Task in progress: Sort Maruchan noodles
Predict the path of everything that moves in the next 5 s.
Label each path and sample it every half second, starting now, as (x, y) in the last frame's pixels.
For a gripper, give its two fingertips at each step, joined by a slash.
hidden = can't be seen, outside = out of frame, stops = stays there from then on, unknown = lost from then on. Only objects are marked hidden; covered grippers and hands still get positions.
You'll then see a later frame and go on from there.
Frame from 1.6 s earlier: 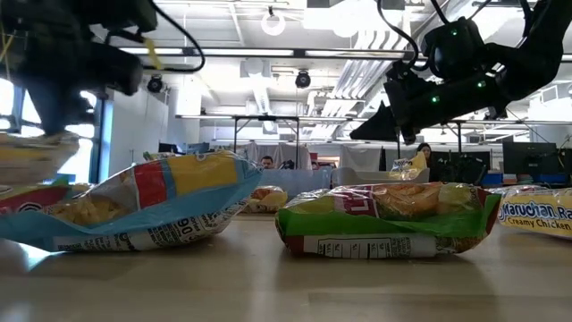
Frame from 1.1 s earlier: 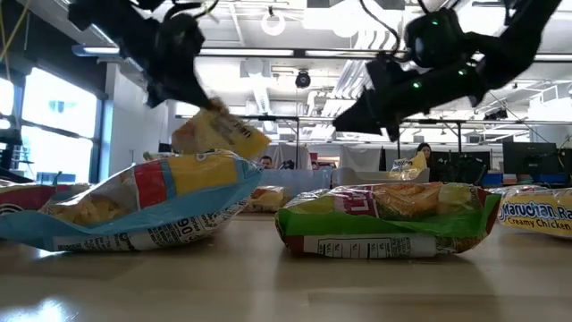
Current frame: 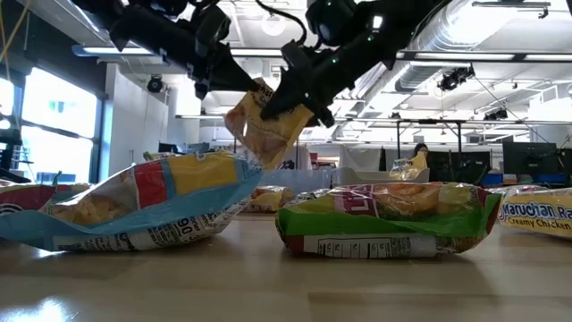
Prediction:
yellow ramen packet: (267, 123) (271, 122) (290, 117) (341, 130) (389, 155) (392, 166) (393, 170) stops
robot's left gripper: (258, 88)/(258, 88) (256, 86)/(257, 85) (249, 88)/(250, 86) (226, 103)/(226, 101) (226, 103)/(226, 102) (226, 103)/(226, 102) (226, 103)/(226, 102) (226, 103)/(226, 102) (224, 115)/(224, 114) (224, 113)/(224, 113) (215, 111)/(211, 106)
robot's right gripper: (262, 117)/(273, 130) (264, 122)/(268, 126) (287, 115)/(291, 118) (353, 131)/(358, 132) (384, 157)/(390, 156) (387, 172)/(394, 171) (387, 173)/(398, 172) (391, 165)/(404, 163) (381, 134)/(388, 133) (344, 128)/(344, 128) (340, 120)/(340, 120)

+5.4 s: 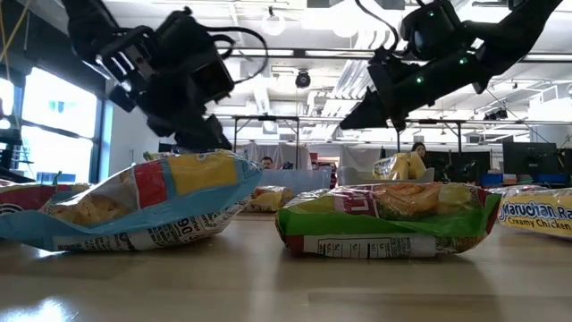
blue-edged ramen packet: (136, 204) (137, 202) (139, 202) (154, 200) (143, 199) (143, 199) (144, 199) (144, 199) (155, 199) (166, 199) (201, 174)
green and maroon ramen packet: (25, 206) (25, 206) (25, 206) (21, 205) (11, 205) (11, 205) (11, 205) (11, 205) (6, 204) stops
robot's left gripper: (218, 153)/(205, 137) (228, 176)/(206, 147) (244, 178)/(223, 151) (261, 201)/(237, 173) (243, 177)/(236, 169) (249, 166)/(245, 161) (262, 189)/(238, 163) (272, 190)/(237, 162) (257, 212)/(221, 179) (269, 166)/(268, 165) (273, 132)/(273, 132)

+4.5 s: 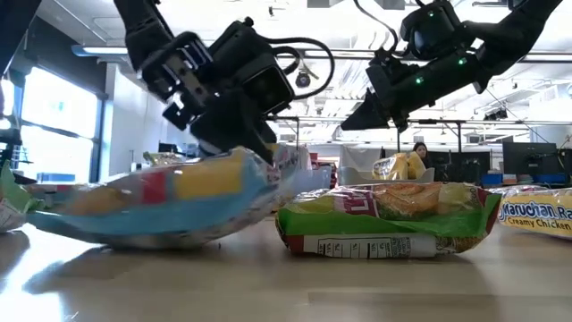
yellow ramen packet: (393, 174) (392, 174) (391, 174) (390, 174) (388, 174) (387, 174) (386, 174) (386, 174) (386, 174) (384, 176) (381, 180)
blue-edged ramen packet: (166, 199) (201, 174) (235, 149) (256, 130) (257, 121) (277, 120) (297, 119) (315, 126) (319, 147) (320, 155) (322, 159)
yellow ramen packet: (410, 173) (410, 173) (409, 173) (408, 173) (407, 174) (406, 174) (405, 174) (405, 174) (405, 174) (402, 174) (398, 175)
robot's left gripper: (269, 166)/(268, 165) (273, 132)/(273, 132) (255, 111)/(255, 111) (258, 91)/(258, 91) (260, 85)/(260, 84) (241, 80)/(243, 77) (212, 79)/(214, 77) stops
robot's right gripper: (342, 127)/(342, 127) (336, 132)/(339, 136) (277, 115)/(282, 132) (251, 113)/(257, 129) (251, 112)/(254, 120) (261, 117)/(265, 124) (284, 114)/(290, 120) (311, 121)/(319, 125) (313, 150)/(321, 152) (316, 162)/(324, 164) (318, 155)/(326, 157)

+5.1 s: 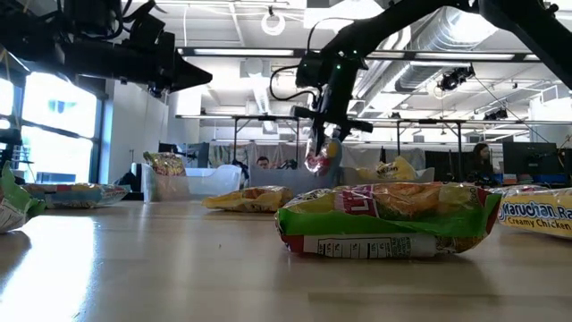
yellow ramen packet: (381, 181) (381, 181) (382, 181) (382, 181) (382, 181) (382, 181) (384, 180) (385, 179) (387, 178) (391, 177) (396, 176)
blue-edged ramen packet: (323, 159) (323, 164) (324, 169) (324, 172) stops
yellow ramen packet: (397, 175) (397, 175) (397, 175) (398, 175) (398, 175) (398, 175) (399, 175) (400, 175) (402, 175) (408, 174) (414, 173)
robot's right gripper: (318, 155)/(326, 156) (318, 164)/(326, 166) (317, 163)/(331, 164) (320, 151)/(330, 152) (358, 141)/(361, 141) (355, 166)/(368, 165) (351, 172)/(365, 172) (353, 177)/(365, 176) (366, 177)/(367, 177) (377, 176)/(377, 176) (387, 167)/(387, 167)

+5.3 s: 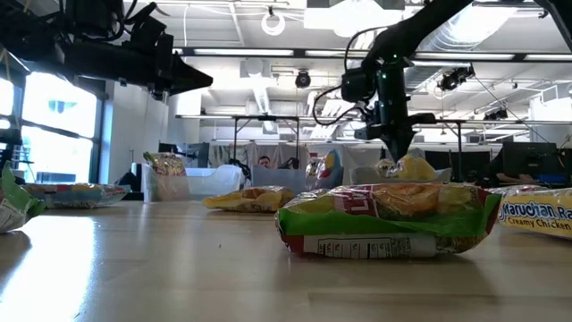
yellow ramen packet: (399, 175) (408, 174) (413, 175) (412, 175) (403, 179) stops
yellow ramen packet: (417, 173) (426, 172) (431, 172) (430, 172) (420, 176) (416, 177) (416, 176) (417, 175) (417, 174) (421, 174) (424, 173)
robot's right gripper: (400, 163)/(400, 163) (414, 161)/(414, 161) (419, 162)/(420, 161) (416, 155)/(425, 150) (371, 147)/(371, 146) (387, 152)/(399, 148) (396, 169)/(408, 163) (404, 178)/(412, 173) (407, 167)/(407, 167) (413, 162)/(413, 162) (395, 171)/(395, 171)

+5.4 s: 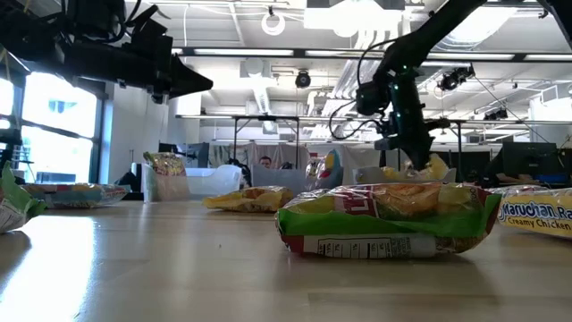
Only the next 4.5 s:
yellow ramen packet: (403, 181) (408, 181) (408, 181) (407, 181) (407, 181) (412, 181) (423, 180) (437, 179) (446, 179) (452, 180)
yellow ramen packet: (427, 173) (435, 173) (430, 174) (421, 175) (419, 176) (423, 177) (435, 177) (449, 175) (460, 173) (468, 173)
translucent plastic bin: (403, 185) (408, 185) (409, 185) (409, 185) (409, 185) (412, 185) (421, 185) (432, 185) (438, 185) (441, 185)
robot's right gripper: (421, 170)/(421, 170) (433, 172)/(433, 172) (428, 166)/(429, 166) (408, 157)/(416, 154) (375, 162)/(384, 160) (385, 178)/(392, 176) (401, 174)/(401, 174) (423, 169)/(423, 169) (440, 164)/(440, 164) (461, 171)/(461, 171)

